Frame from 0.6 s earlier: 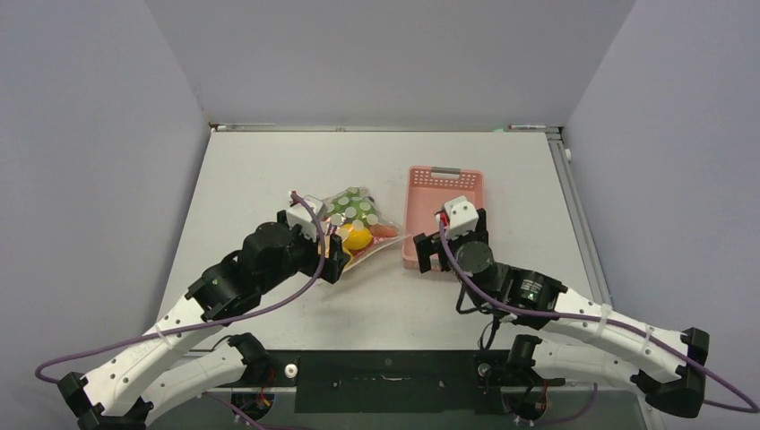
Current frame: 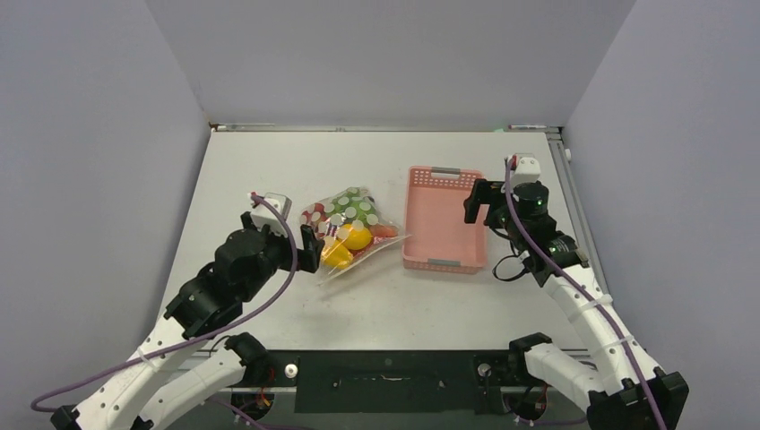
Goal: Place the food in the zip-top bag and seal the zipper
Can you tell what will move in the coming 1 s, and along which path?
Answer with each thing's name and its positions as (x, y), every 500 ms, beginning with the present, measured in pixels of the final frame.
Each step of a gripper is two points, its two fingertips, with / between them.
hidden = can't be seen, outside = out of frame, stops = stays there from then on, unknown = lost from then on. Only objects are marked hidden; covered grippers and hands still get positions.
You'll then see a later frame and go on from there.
robot's left gripper: (284, 230)/(322, 240) (273, 230)/(310, 234) (267, 231)/(305, 236)

